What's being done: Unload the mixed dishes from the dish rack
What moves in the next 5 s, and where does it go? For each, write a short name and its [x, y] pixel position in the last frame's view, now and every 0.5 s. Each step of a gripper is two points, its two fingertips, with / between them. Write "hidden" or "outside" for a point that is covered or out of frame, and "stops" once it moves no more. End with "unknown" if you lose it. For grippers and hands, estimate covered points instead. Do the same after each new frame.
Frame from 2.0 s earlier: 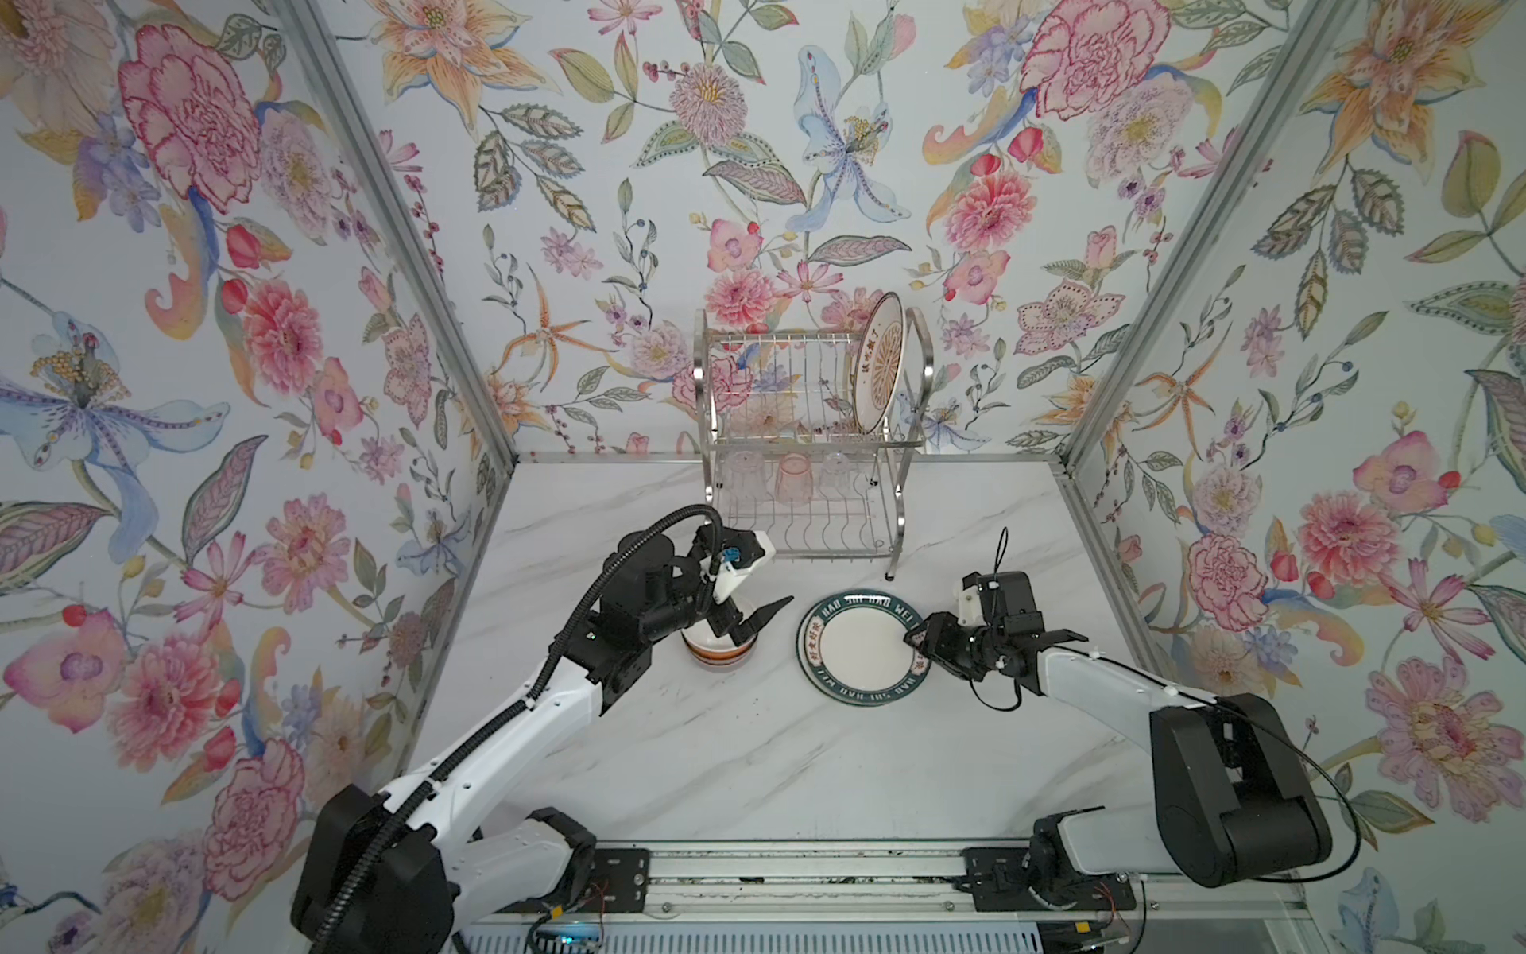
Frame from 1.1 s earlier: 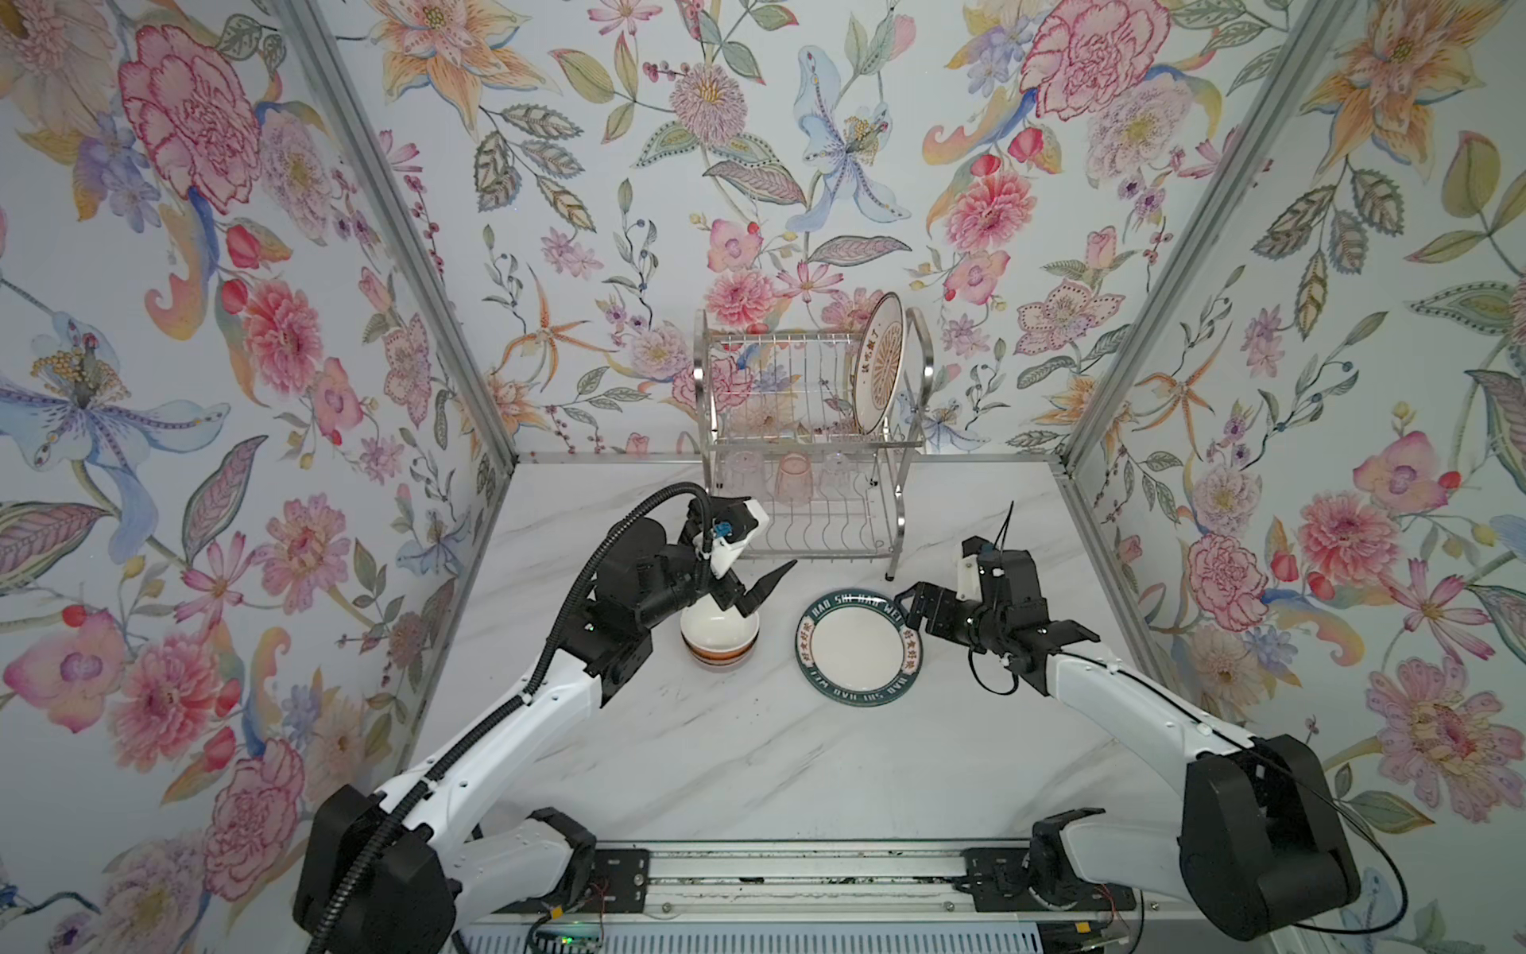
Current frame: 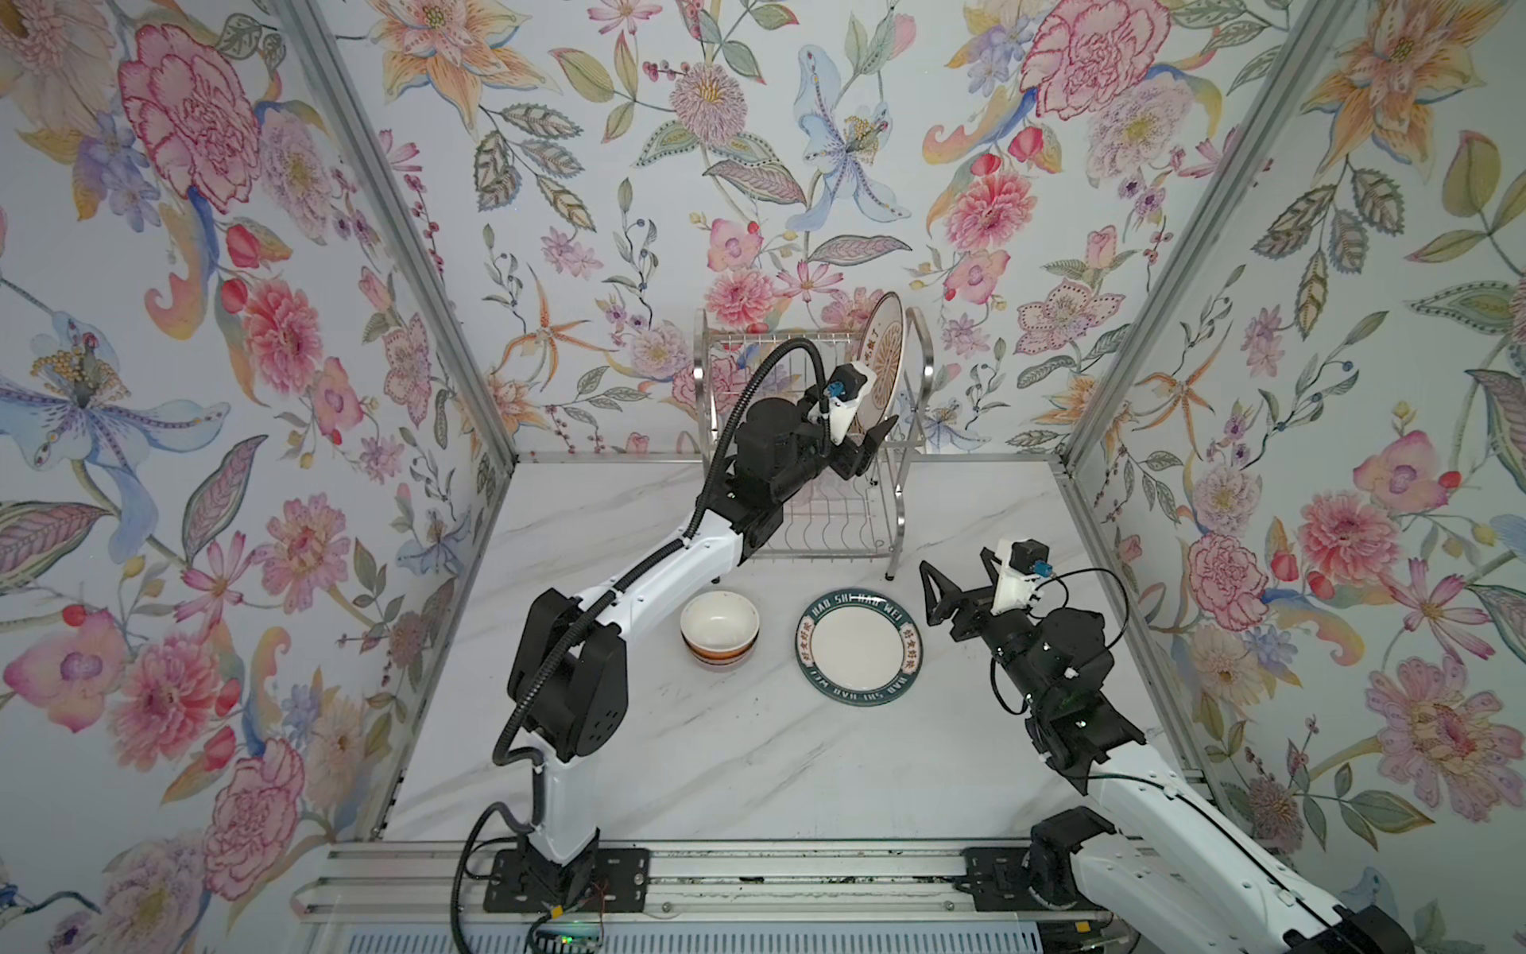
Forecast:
white plate with orange sunburst: [880, 363] [880, 363] [880, 363] [880, 361] [878, 360] [877, 358] [883, 342] [877, 316] [843, 375] [812, 465] [801, 545]
robot's left gripper: [858, 386]/[895, 417] [888, 389]/[916, 408] [884, 387]/[904, 399] [886, 389]/[898, 395] [888, 388]/[893, 391] [886, 387]/[891, 389] [890, 382]/[894, 385] [880, 360]/[884, 363] [836, 434]/[841, 439] [805, 551]/[807, 556] [795, 596]/[796, 601]
robot's right gripper: [923, 564]/[981, 553] [937, 559]/[998, 548] [937, 560]/[997, 551] [939, 558]/[999, 550] [939, 558]/[999, 549] [934, 560]/[993, 551] [929, 556]/[987, 547] [929, 553]/[986, 544] [934, 554]/[988, 550] [956, 547]/[1000, 564] [944, 544]/[974, 560]

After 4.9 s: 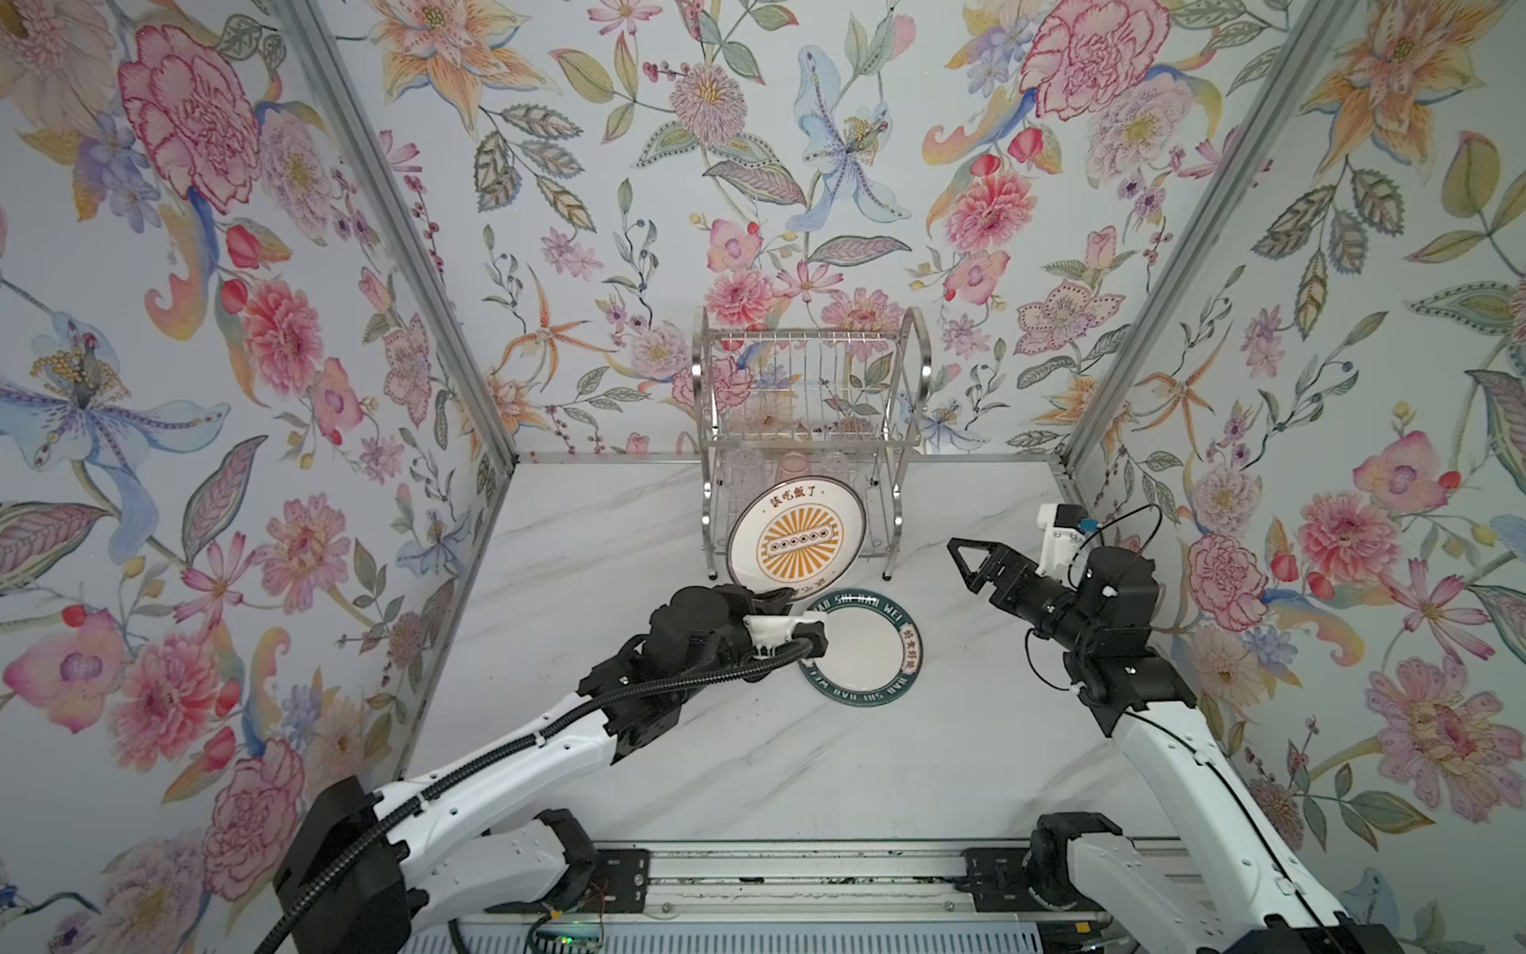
white plate with orange sunburst: [794, 539] [827, 568] [844, 580] [846, 582] [866, 586] [892, 612] [892, 629] [879, 637] [877, 639] [872, 639] [863, 642]
robot's left gripper: [791, 591]/[792, 596] [815, 616]/[815, 620] [829, 625]/[828, 629] [831, 627]/[830, 631] [834, 591]/[827, 643] [802, 550]/[822, 614] [757, 529]/[797, 592] [742, 534]/[786, 594] stops
robot's right gripper: [951, 543]/[984, 561] [908, 551]/[931, 565] [883, 567]/[900, 580] [886, 580]/[890, 583] [900, 586]/[902, 588] [942, 611]/[945, 613] [930, 630]/[933, 632] [916, 633]/[919, 634] [908, 632]/[921, 641] stops

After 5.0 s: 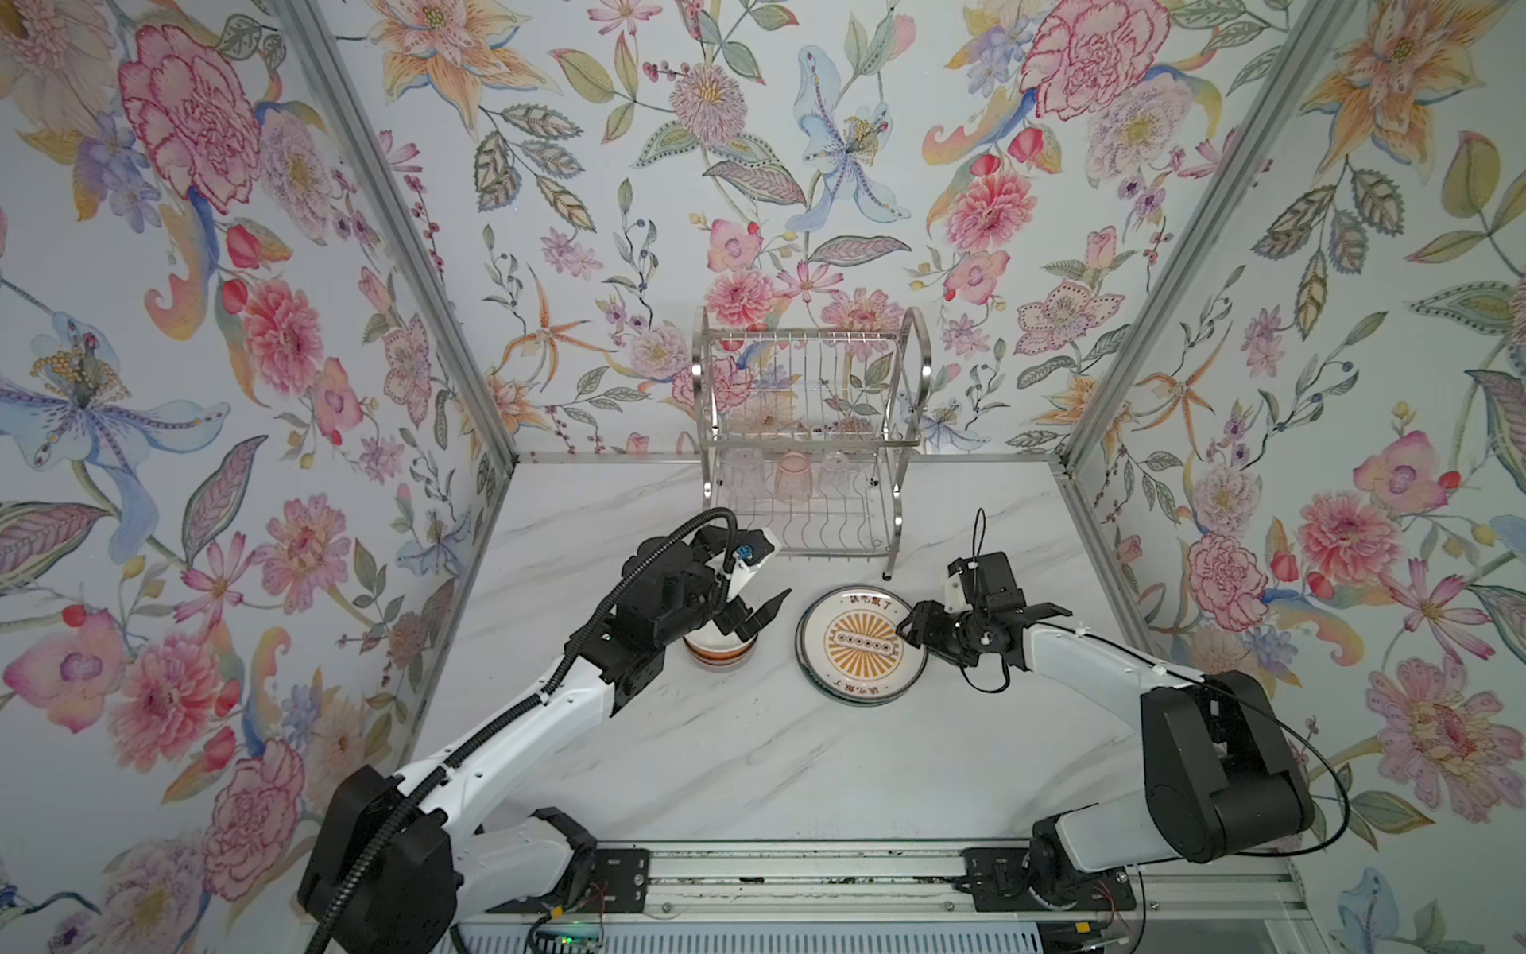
robot's left gripper: [744, 534]/[786, 589] [740, 532]/[782, 586] [712, 517]/[762, 566] [664, 529]/[719, 551] [676, 526]/[719, 537] [691, 521]/[719, 526] [698, 519]/[715, 521] [701, 526]/[714, 527] stops
robot's right gripper: [897, 631]/[924, 643] [891, 625]/[925, 638] [866, 593]/[912, 583] [839, 559]/[890, 538] [828, 546]/[880, 523] [823, 530]/[876, 508] [813, 513]/[863, 493] [810, 491]/[858, 472] [816, 480]/[861, 465] [817, 467]/[861, 453] [814, 459]/[852, 444]

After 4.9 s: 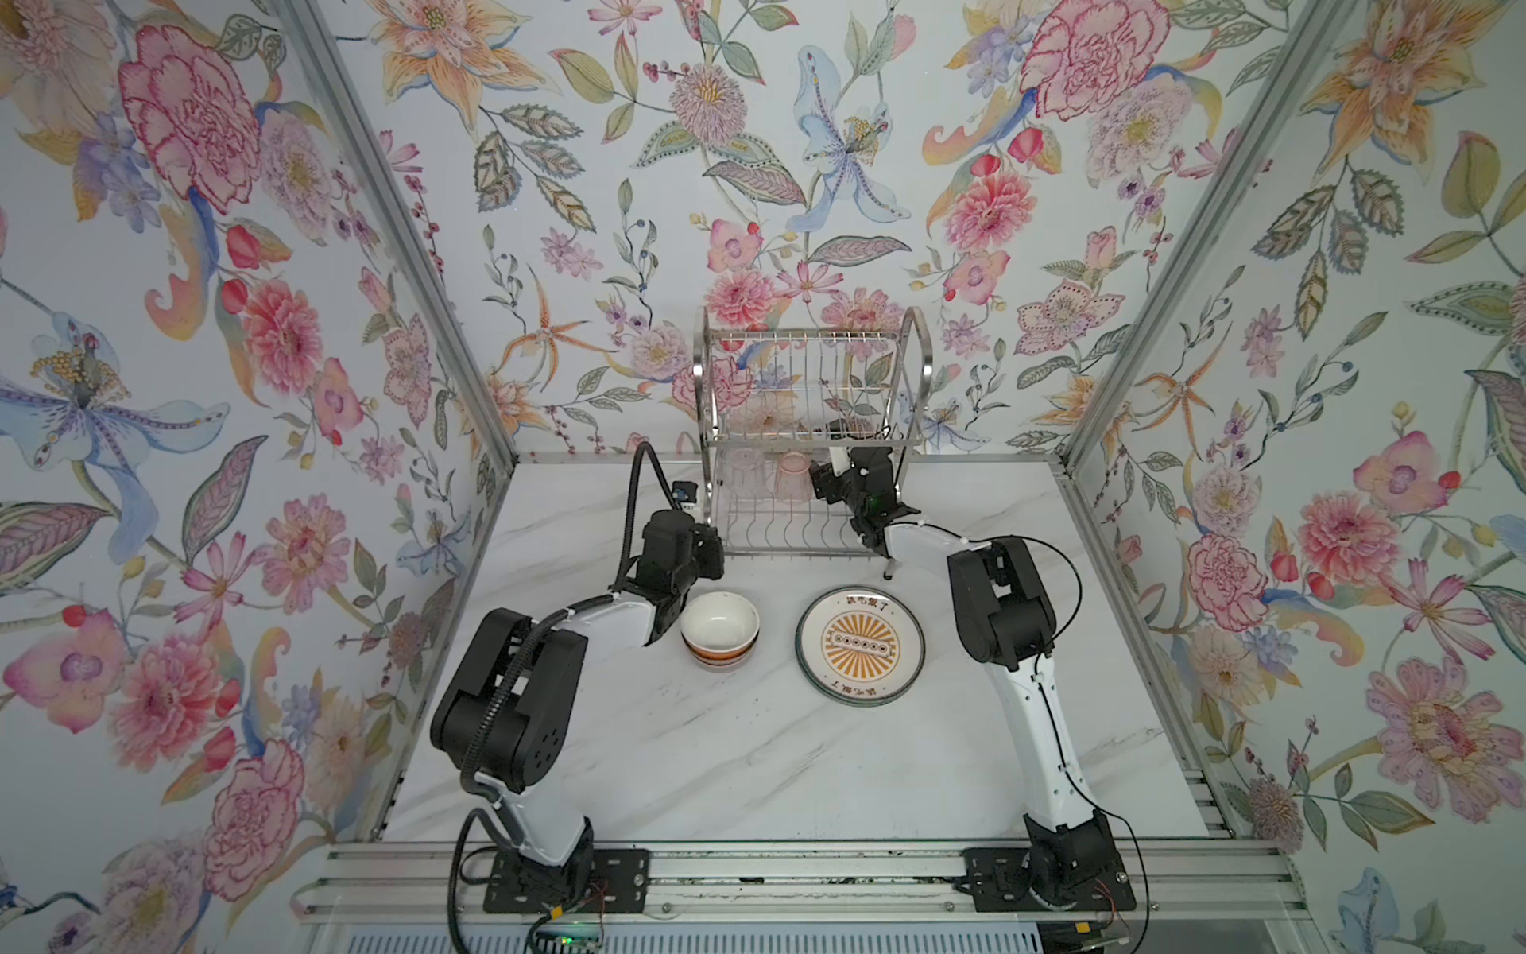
clear glass: [830, 475] [832, 472] [839, 477] [842, 482] [844, 490] [848, 515] [866, 541] [874, 563] [873, 570] [871, 572] [861, 566]
robot's left gripper: [705, 531]/[717, 532] [705, 532]/[718, 532] [705, 532]/[718, 532] [704, 535]/[731, 537] [689, 517]/[745, 521] [662, 511]/[724, 518] [681, 514]/[740, 538] [766, 540]/[808, 586] [815, 543]/[848, 587] [844, 539]/[865, 568] [860, 550]/[872, 567]
robot's right gripper: [814, 460]/[854, 445] [819, 463]/[845, 452] [823, 466]/[848, 456] [822, 480]/[847, 469] [825, 477]/[852, 466] [828, 500]/[856, 491] [851, 521]/[873, 519] [864, 541]/[874, 553] stops

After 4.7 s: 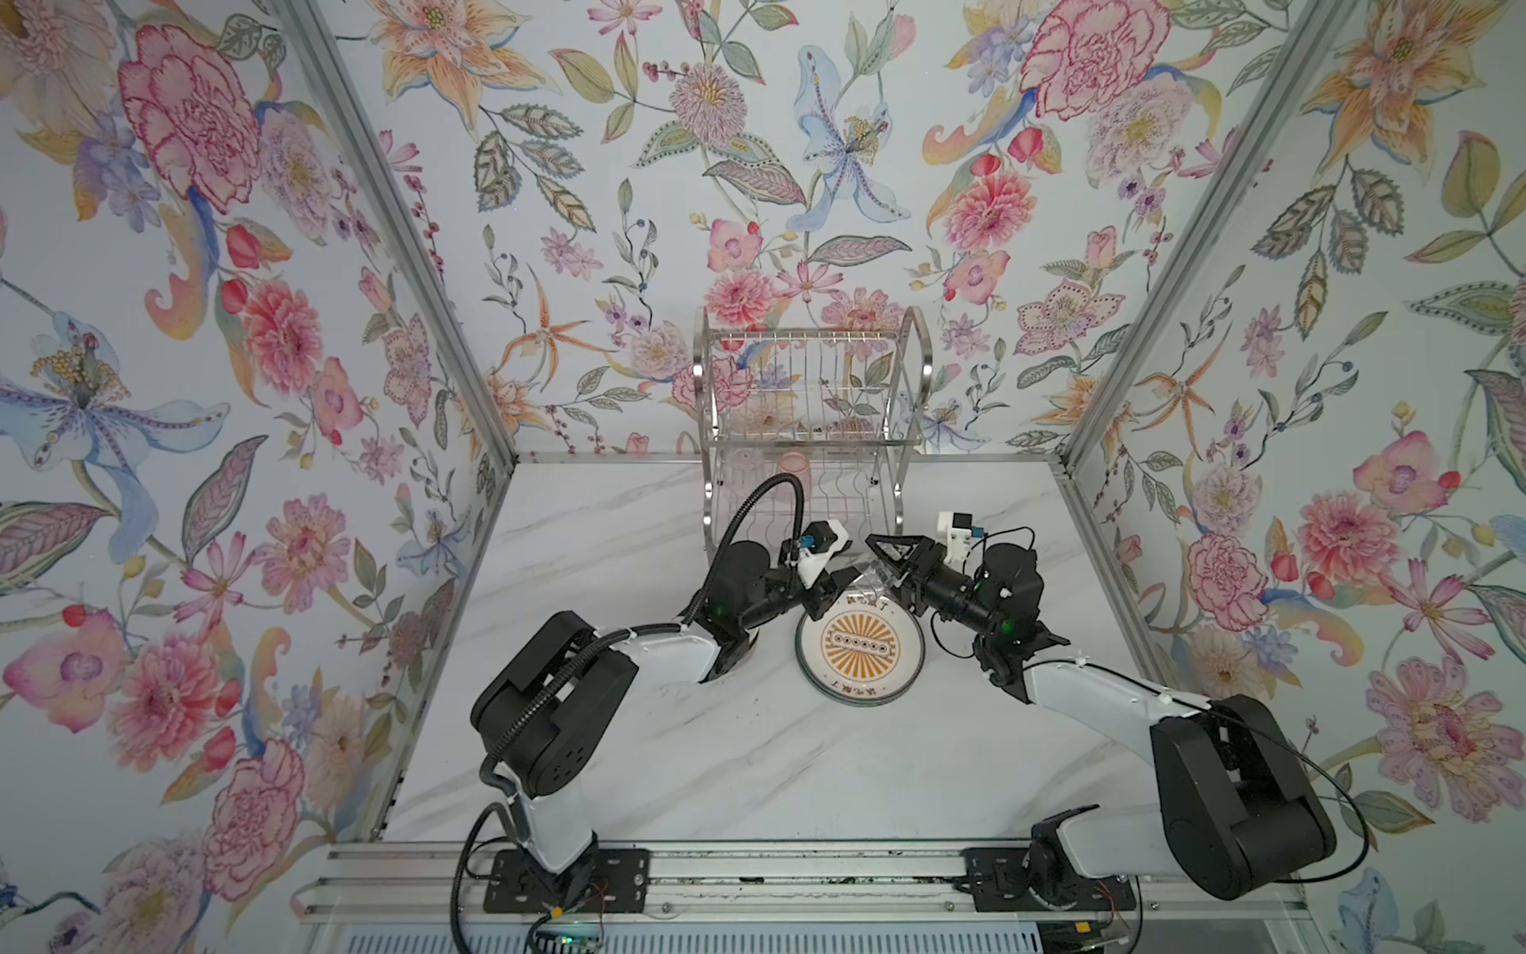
clear glass: [870, 572] [855, 562] [840, 552] [815, 537] [735, 507] [604, 500] [557, 534] [545, 557] [536, 566] stops
robot's left gripper: [852, 544]/[867, 565] [864, 553]/[869, 559] [864, 552]/[867, 557] [824, 516]/[829, 520] [705, 492]/[711, 495] [579, 507]/[586, 508] [554, 548]/[560, 549] [534, 567]/[540, 567] [514, 574]/[519, 574] [499, 568]/[529, 567] [485, 557]/[541, 551]
robot's right gripper: [868, 539]/[870, 559] [864, 539]/[864, 558] [889, 535]/[889, 568] [898, 543]/[932, 544] [872, 578]/[922, 544] [836, 587]/[882, 543] [822, 581]/[866, 538] [827, 581]/[873, 541] [829, 581]/[877, 543] stops

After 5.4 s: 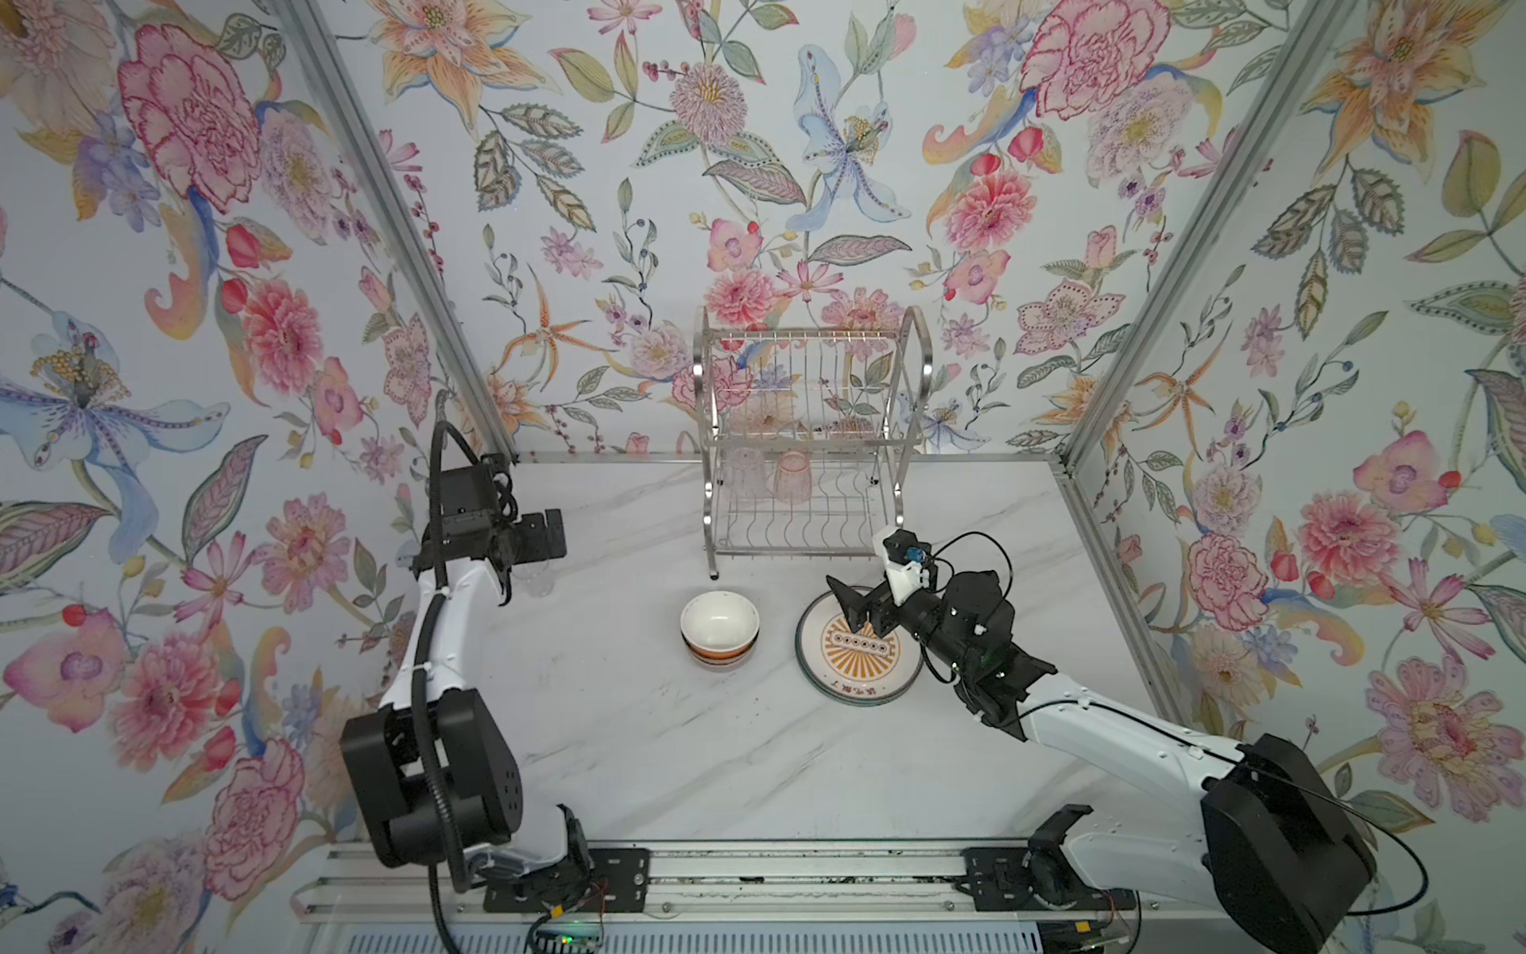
robot's left gripper: [494, 537]/[557, 529] [570, 521]/[632, 533] [624, 529]/[682, 562] [654, 536]/[707, 576] [662, 539]/[714, 580] [664, 539]/[715, 580] [663, 543]/[715, 584] stops
robot's right gripper: [829, 577]/[880, 541] [813, 569]/[859, 533] [792, 542]/[834, 507] [792, 513]/[832, 478] [784, 492]/[821, 458] [779, 481]/[813, 445] [771, 485]/[802, 446] stops

